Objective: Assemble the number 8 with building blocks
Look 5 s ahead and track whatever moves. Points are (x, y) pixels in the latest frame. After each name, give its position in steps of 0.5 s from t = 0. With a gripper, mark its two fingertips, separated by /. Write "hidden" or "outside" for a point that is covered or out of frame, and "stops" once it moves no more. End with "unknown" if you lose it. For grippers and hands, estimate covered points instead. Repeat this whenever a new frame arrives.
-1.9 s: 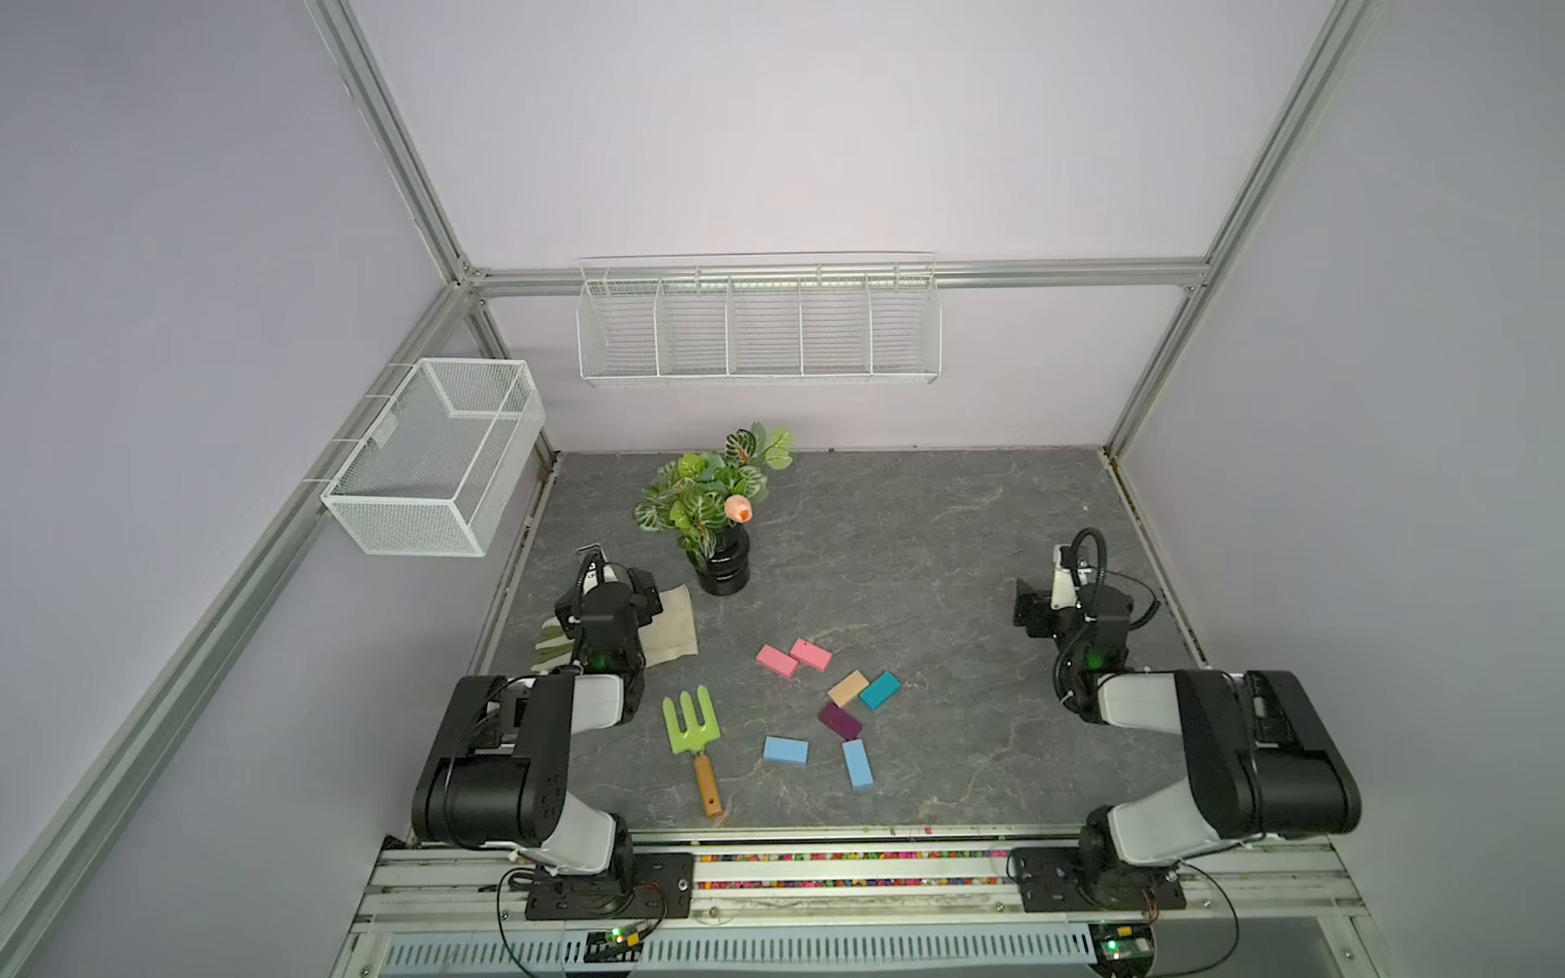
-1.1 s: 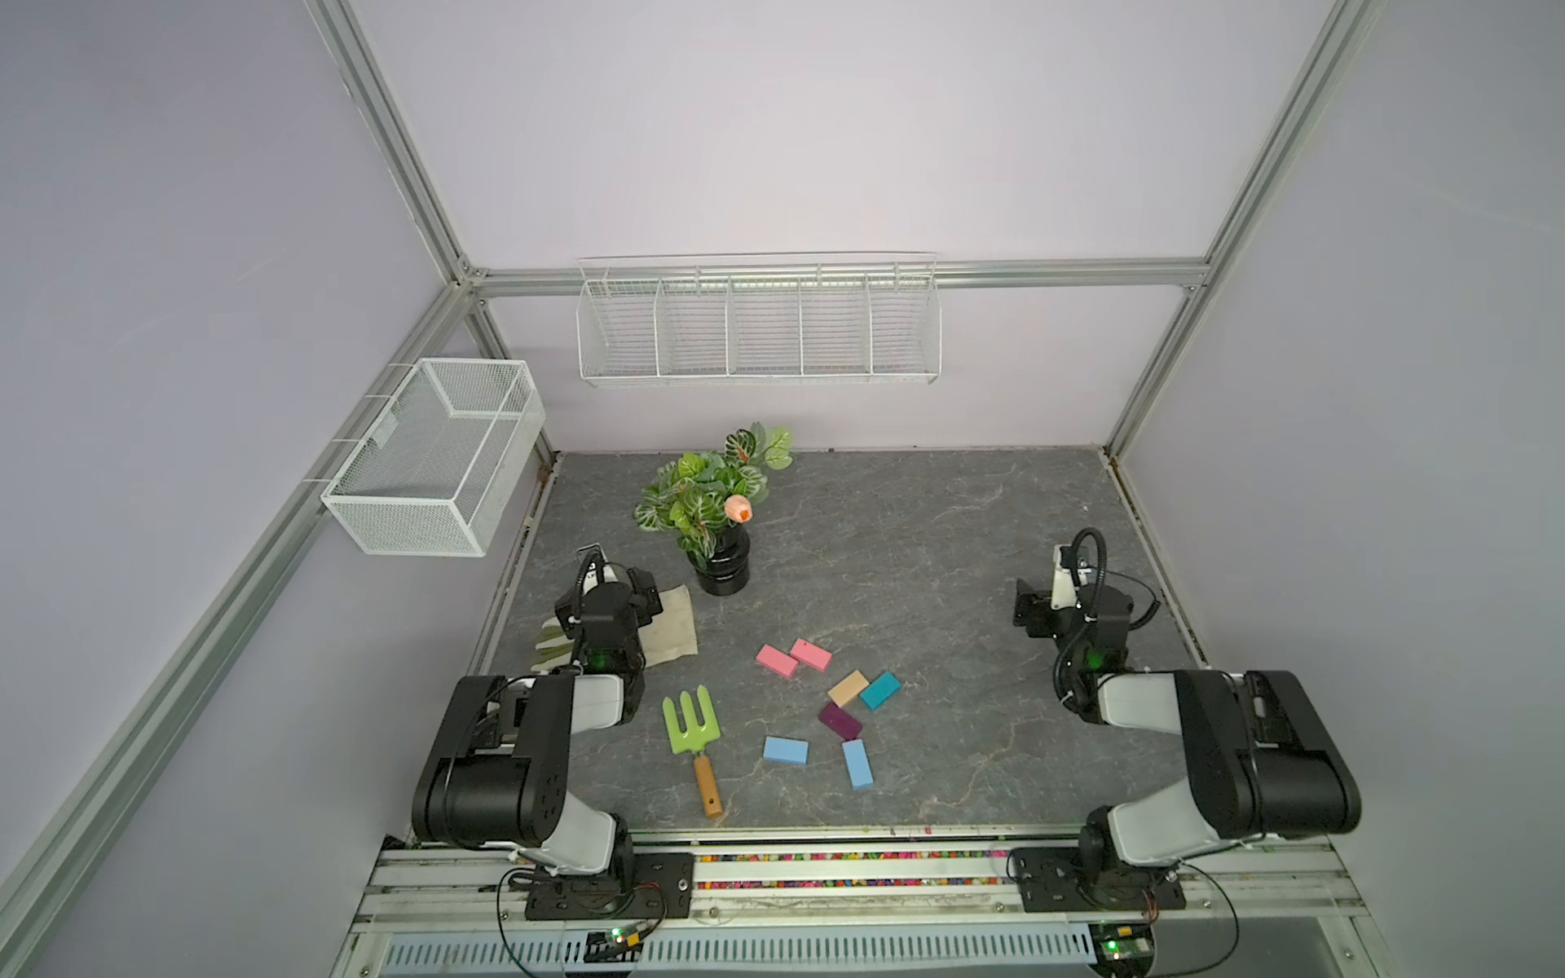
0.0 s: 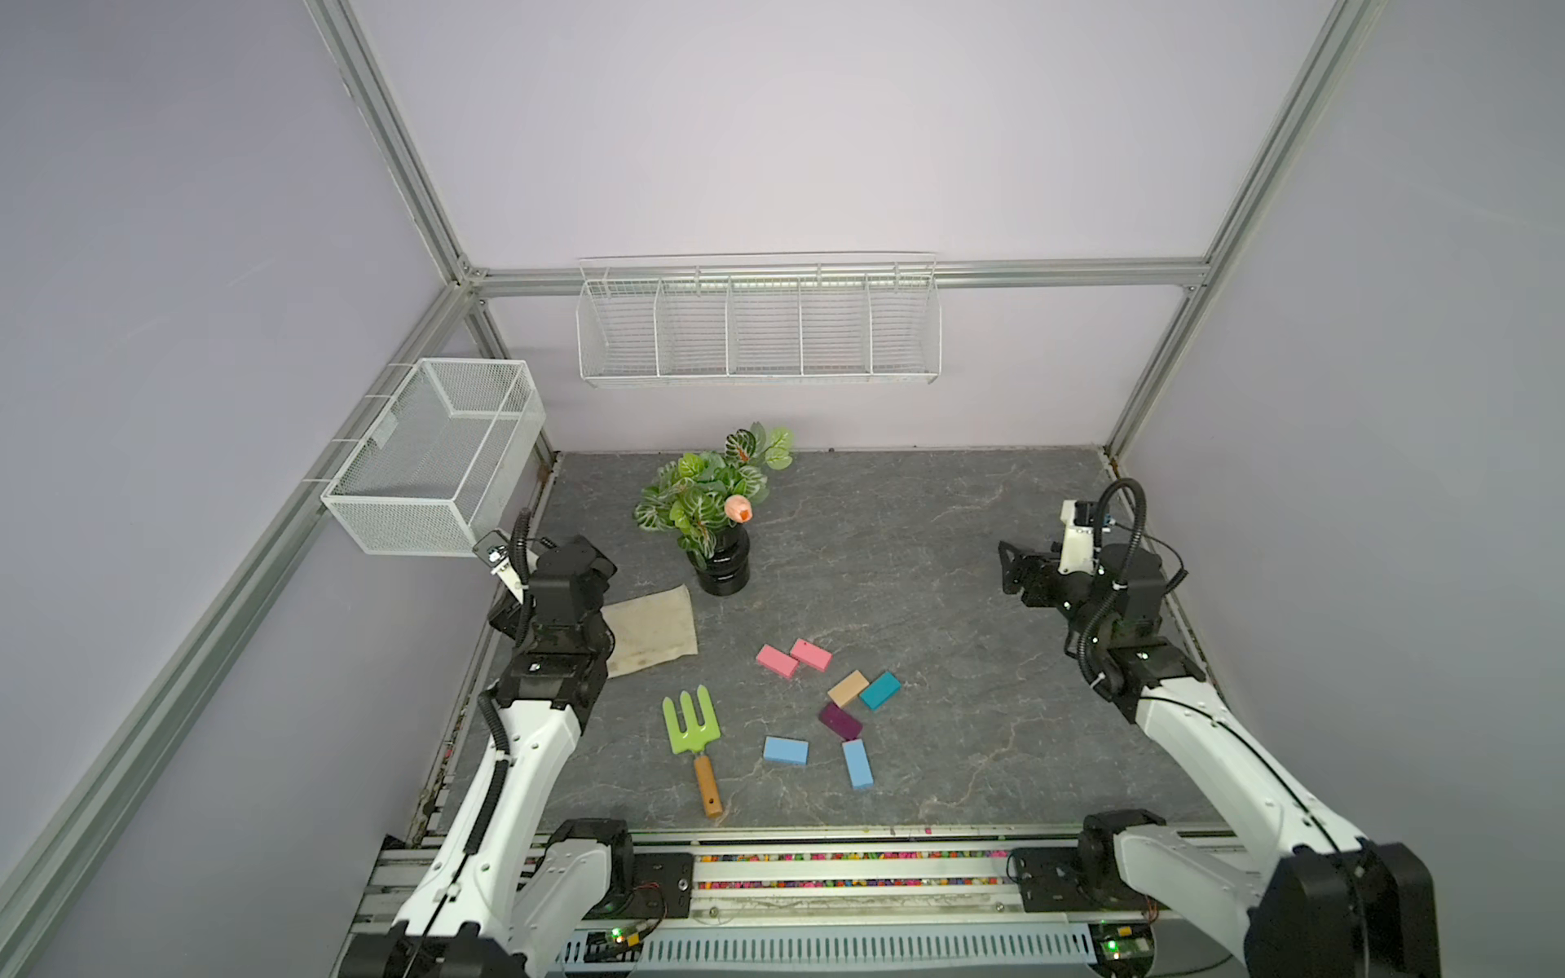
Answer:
robot's left gripper: (512, 592)/(569, 542) (609, 648)/(664, 607) (645, 704)/(697, 665) (692, 706)/(753, 679) (702, 691)/(761, 668) (709, 687)/(769, 664) stops
robot's right gripper: (1004, 543)/(1054, 546) (969, 588)/(1008, 598) (911, 660)/(957, 655) (845, 668)/(898, 649) (826, 663)/(865, 644) (803, 661)/(842, 637) (807, 664)/(832, 646) (813, 659)/(829, 648) (850, 631)/(878, 618) (821, 627)/(871, 610) (796, 643)/(844, 626)

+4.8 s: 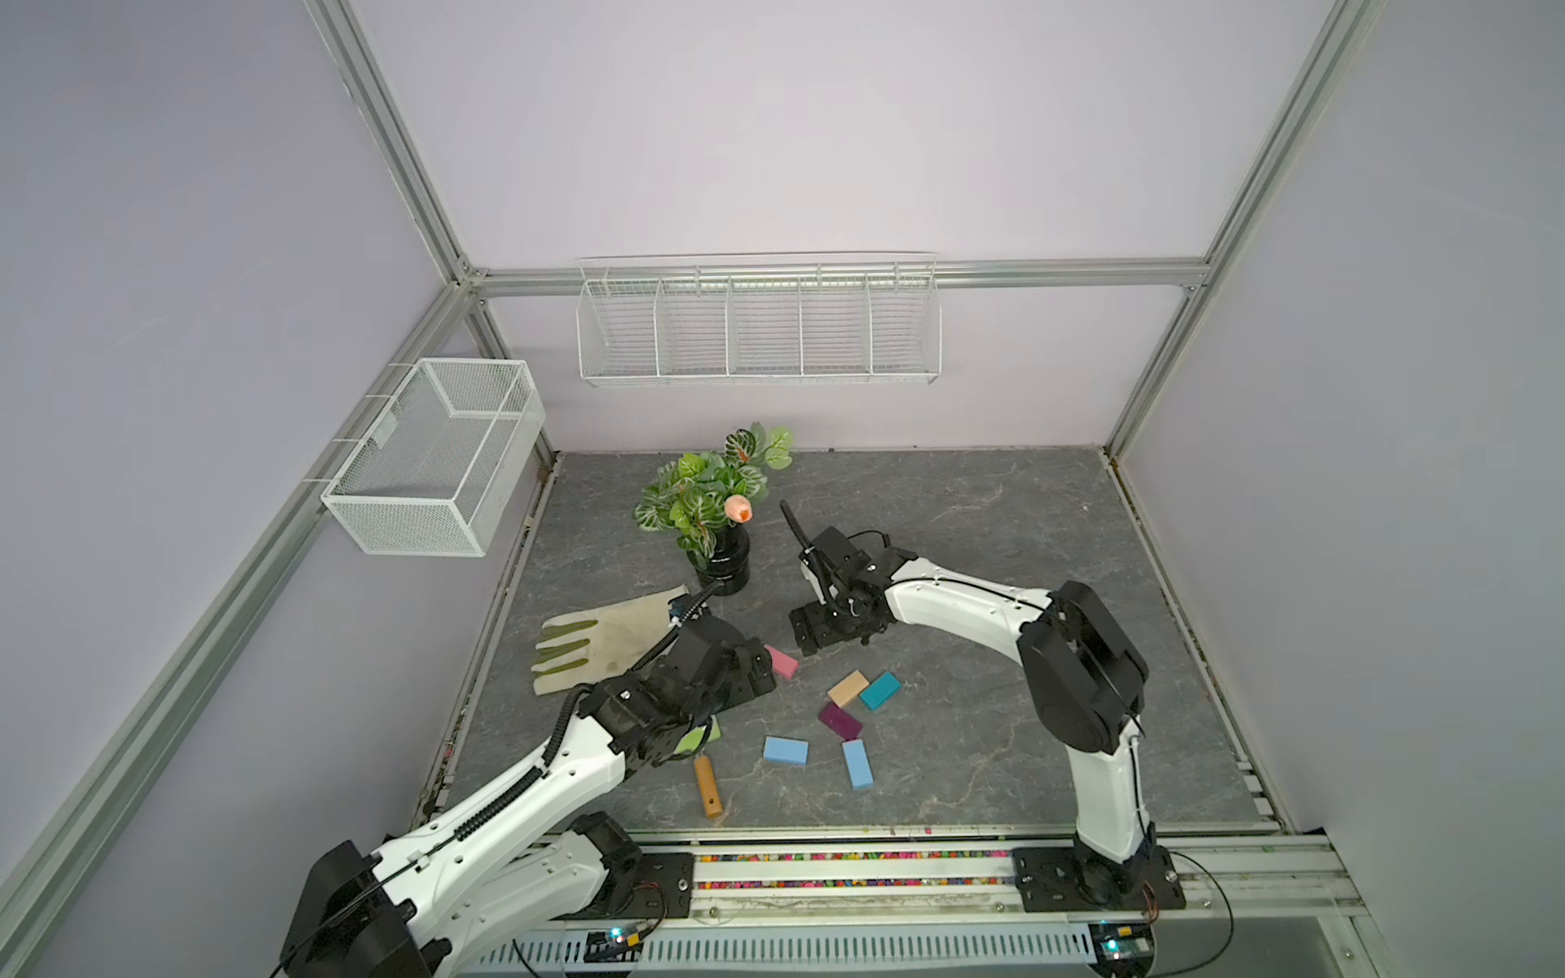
robot's right gripper: (796, 636)/(844, 618) (791, 634)/(839, 618) (804, 630)/(837, 620) (847, 613)/(881, 608) (855, 599)/(889, 598) (842, 595)/(892, 593) (858, 578)/(915, 576) (931, 652)/(965, 651) (913, 667)/(935, 666) (870, 676)/(892, 672) (835, 684)/(865, 677)

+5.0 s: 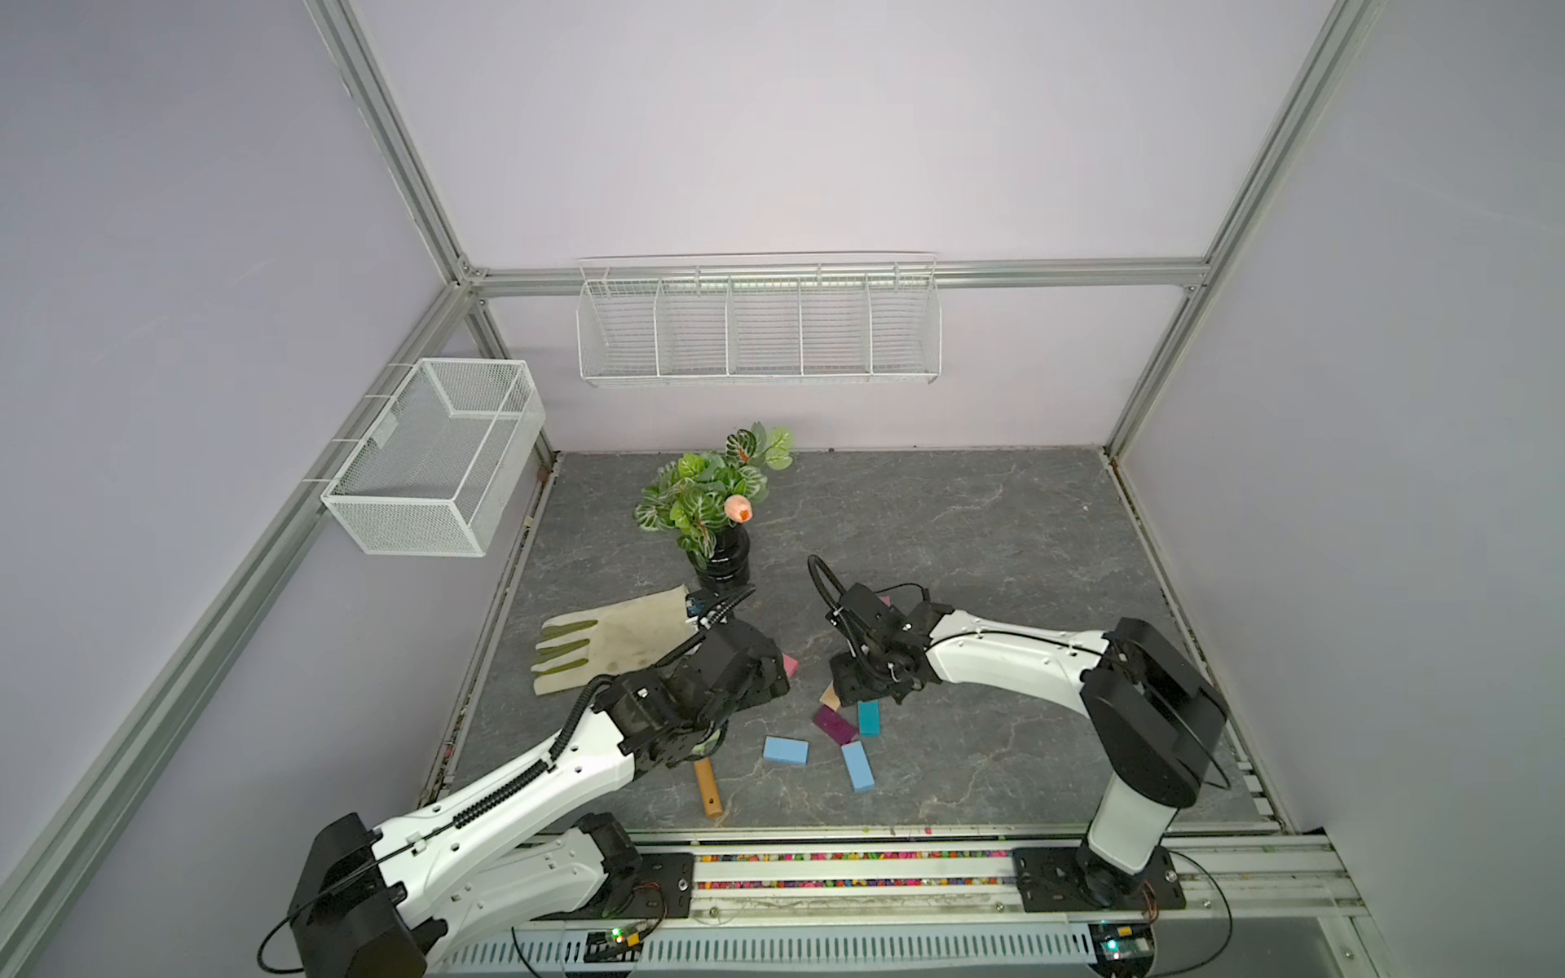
tan block: (836, 692) hidden hidden hidden hidden hidden (866, 650) (858, 644) (849, 638) stops
robot's right gripper: (835, 685)/(867, 678) (844, 686)/(879, 678) (822, 694)/(855, 690) (815, 693)/(850, 692) (824, 687)/(843, 686) (854, 660)/(872, 661) (856, 639)/(874, 641) (841, 642)/(858, 643) stops

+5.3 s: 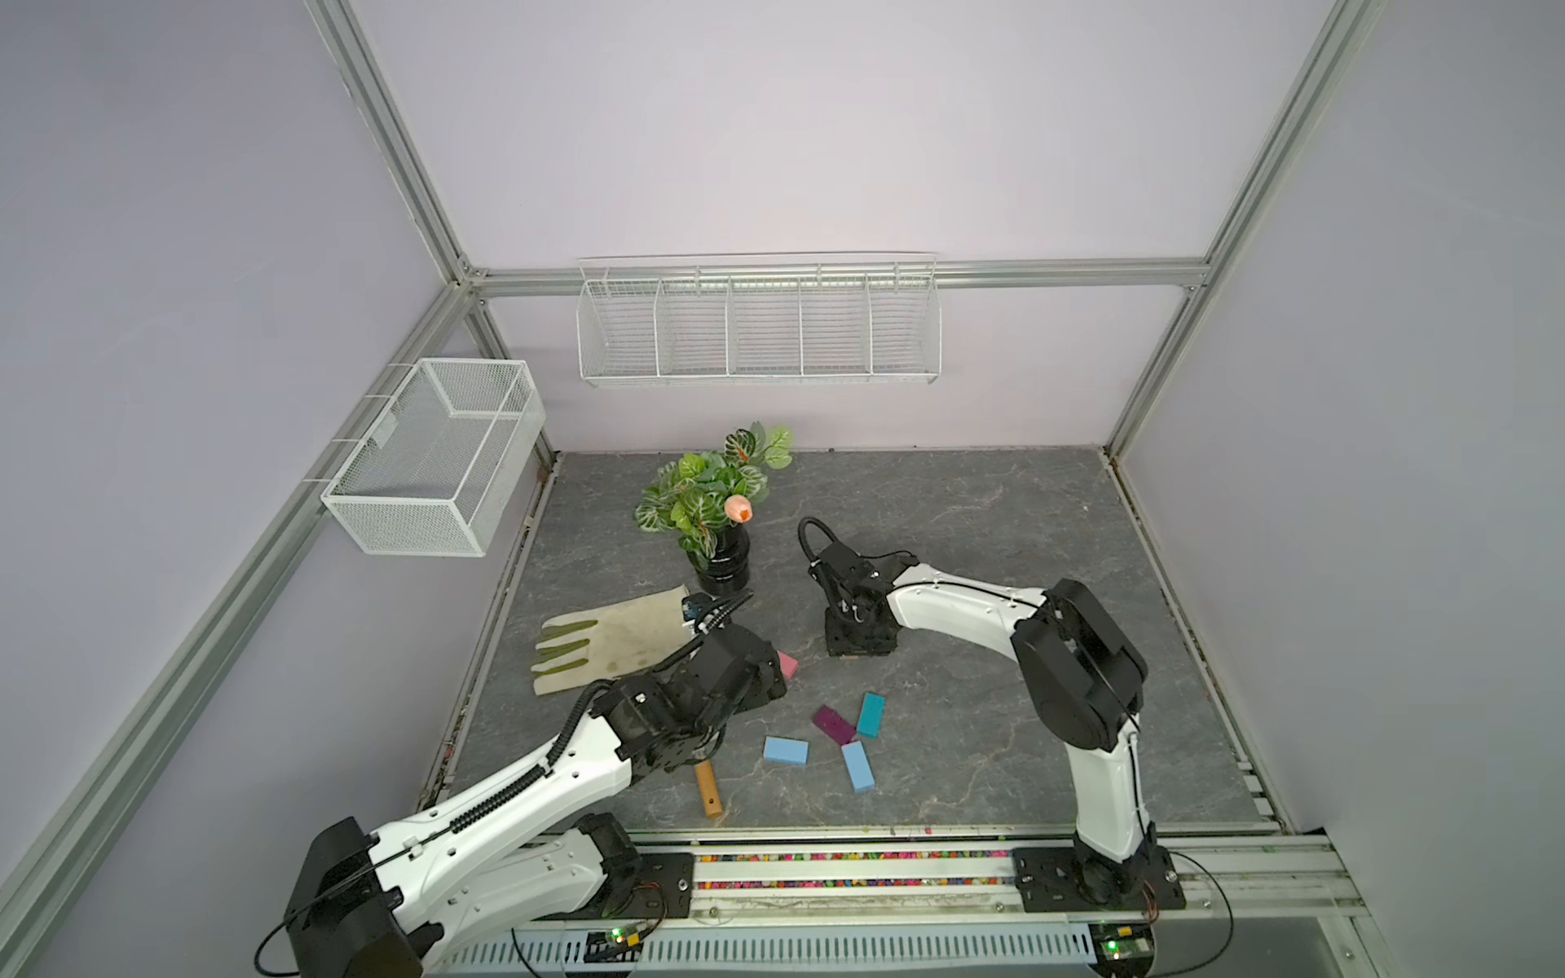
robot's right gripper: (835, 640)/(862, 640) (842, 643)/(859, 643) (834, 643)/(851, 643) (833, 641)/(850, 640) (836, 638)/(853, 638) (837, 637)/(854, 637) (834, 636)/(856, 637) (832, 636)/(863, 637) (854, 614)/(908, 615) (895, 632)/(897, 632) (866, 634)/(887, 634)

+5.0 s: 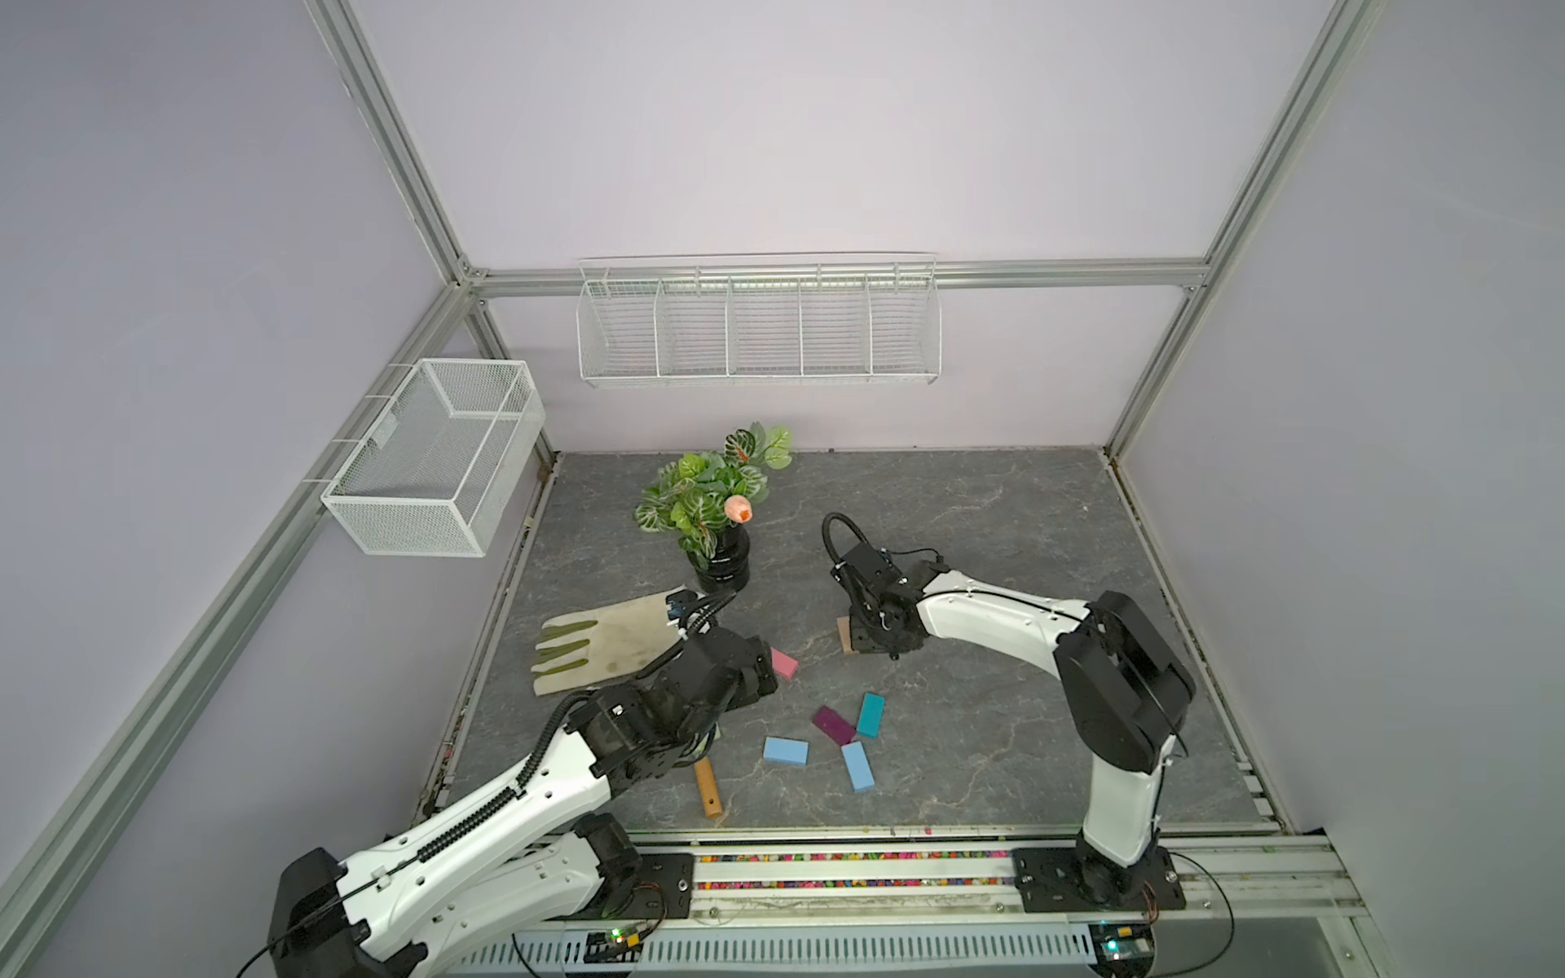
teal block: (871, 716) (871, 716) hidden hidden hidden (900, 699) hidden hidden hidden hidden hidden
robot's right gripper: (866, 632)/(884, 632) (861, 692)/(900, 689) (844, 715)/(882, 709) (853, 710)/(889, 707) (887, 719)/(920, 711) (918, 696)/(959, 688) (880, 706)/(938, 691) (884, 704)/(932, 687) (884, 689)/(916, 683) (857, 657)/(891, 653) (874, 658)/(908, 656)

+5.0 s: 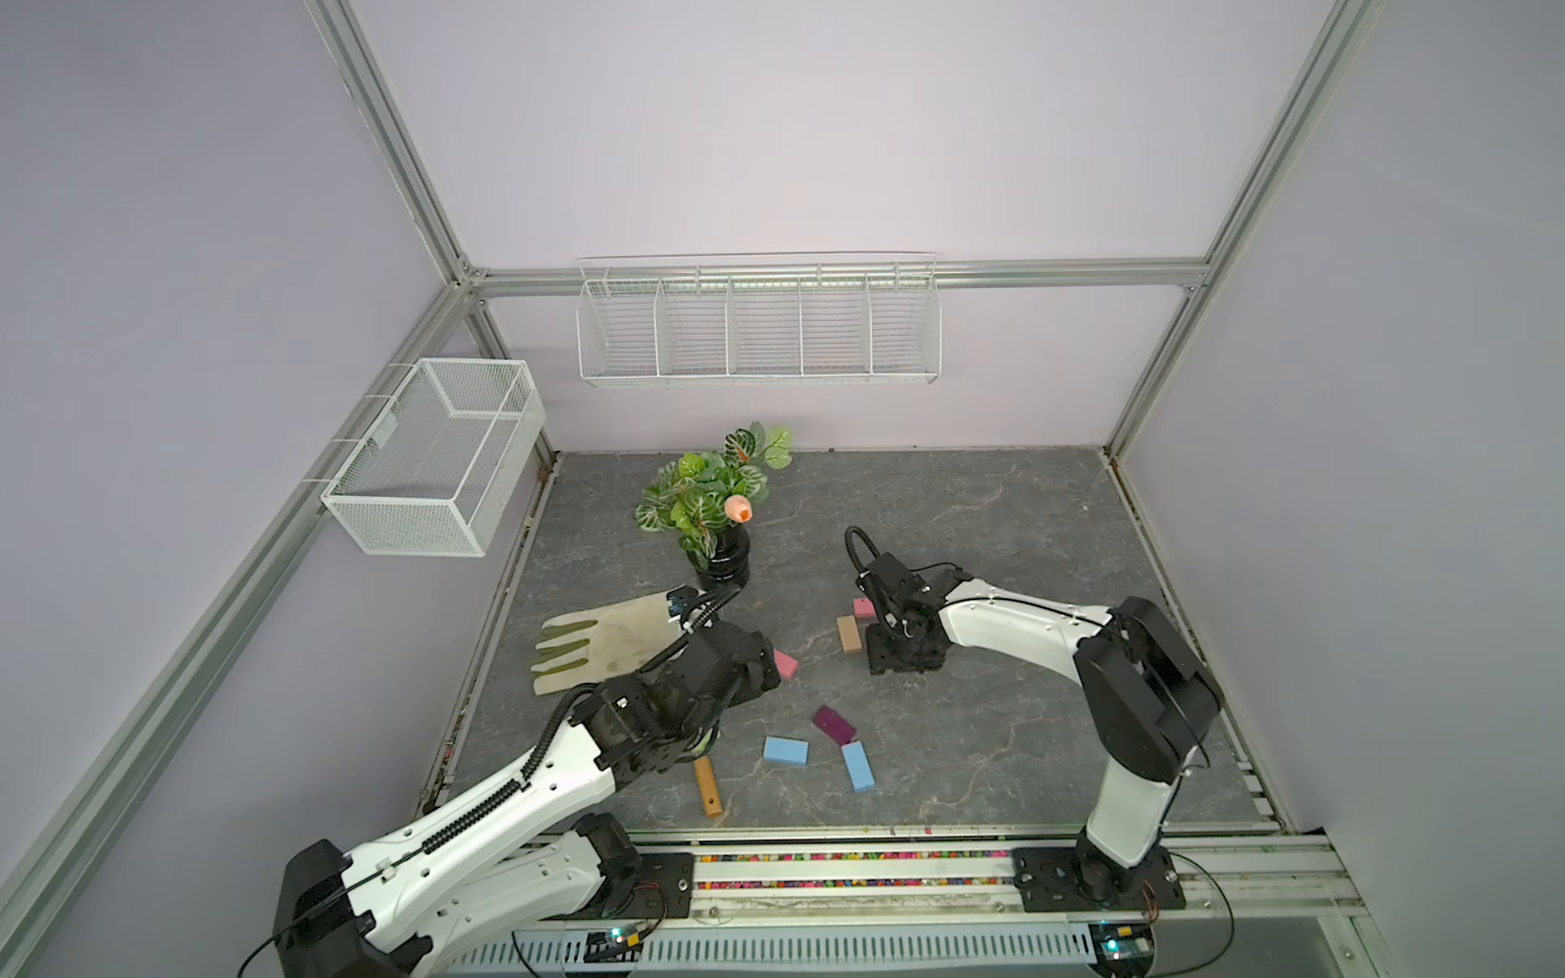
robot's right gripper: (874, 658)/(908, 656) (871, 656)/(905, 654) (867, 656)/(907, 654) (871, 639)/(921, 637) (928, 652)/(930, 652) (914, 651)/(915, 651) (907, 652)/(909, 652) (902, 649)/(904, 649) (901, 643)/(903, 643) (894, 617)/(936, 615) (875, 739)/(922, 717)

